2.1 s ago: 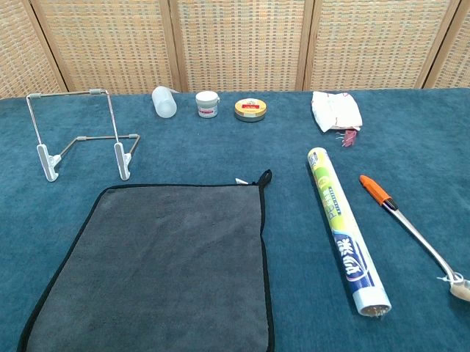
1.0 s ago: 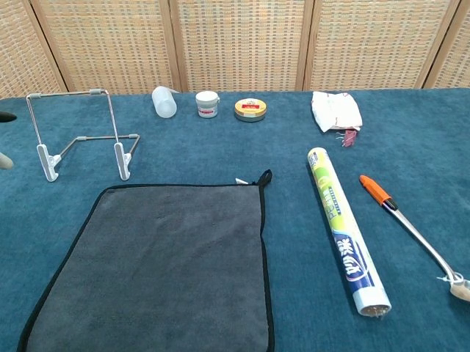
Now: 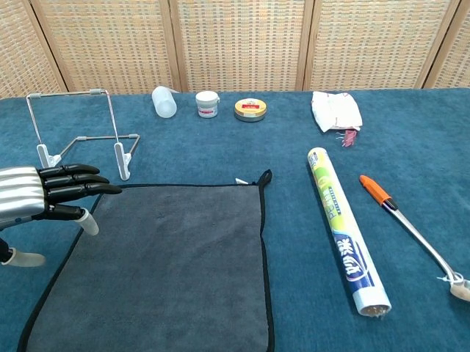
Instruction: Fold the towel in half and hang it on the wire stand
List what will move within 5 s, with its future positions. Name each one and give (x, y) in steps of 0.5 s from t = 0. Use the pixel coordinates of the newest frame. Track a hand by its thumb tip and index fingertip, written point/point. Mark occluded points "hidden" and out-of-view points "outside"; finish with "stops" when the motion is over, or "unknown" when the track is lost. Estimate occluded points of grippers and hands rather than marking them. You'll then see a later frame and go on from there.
blue and gray towel: (160, 273) (160, 273) (160, 273) (161, 273) (162, 272) (169, 273) (186, 275) (203, 273) (211, 270) (214, 268) (214, 267)
five-fingered robot hand: (43, 260)/(95, 232) (57, 261)/(105, 237) (71, 250)/(108, 235) (80, 248)/(101, 240) (89, 239)/(95, 236) (111, 225)/(118, 222) (158, 212)/(166, 210) (207, 217)/(214, 216) (231, 227)/(236, 225) (239, 229)/(286, 208) (206, 219)/(270, 195)

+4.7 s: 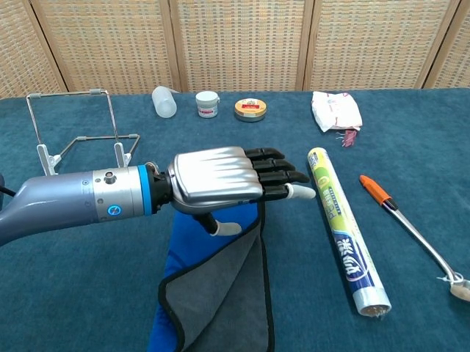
five-fingered robot hand: (239, 229)/(314, 194) (184, 213)/(241, 196) (143, 254)/(189, 244) (149, 290)/(195, 281) (170, 292)/(193, 288) (198, 290)/(204, 290) (237, 307)/(244, 308) (267, 324)/(320, 312) (263, 266)/(364, 224) (231, 171)/(286, 111) (189, 167)/(214, 132)

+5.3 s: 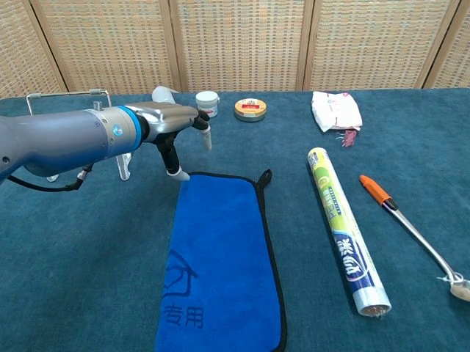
blue and gray towel: (220, 267) (220, 267) (220, 268) (220, 268) (220, 268) (220, 268) (220, 268) (220, 257) (215, 208) (202, 130) (171, 82)
five-fingered robot hand: (189, 178)/(209, 149) (191, 191)/(208, 164) (193, 197)/(207, 174) (194, 198)/(204, 179) (193, 199)/(199, 181) (194, 199)/(198, 183) (195, 199)/(199, 183) (199, 176)/(203, 161) (199, 122)/(203, 107) (179, 53)/(181, 40) (139, 13)/(143, 2)

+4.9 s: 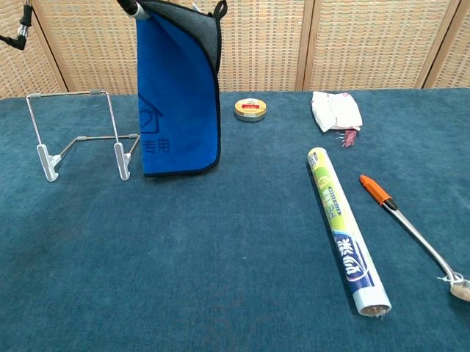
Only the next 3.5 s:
blue and gray towel: (179, 87) (139, 60) (82, 73) (63, 80) (64, 91) (68, 111) (71, 120) (76, 126)
five-fingered robot hand: (148, 16)/(152, 3) (102, 3)/(107, 0) (36, 0)/(43, 0) (0, 10)/(2, 6) (0, 44)/(0, 33) (0, 88)/(0, 76) (0, 110)/(1, 93) (0, 92)/(6, 47)

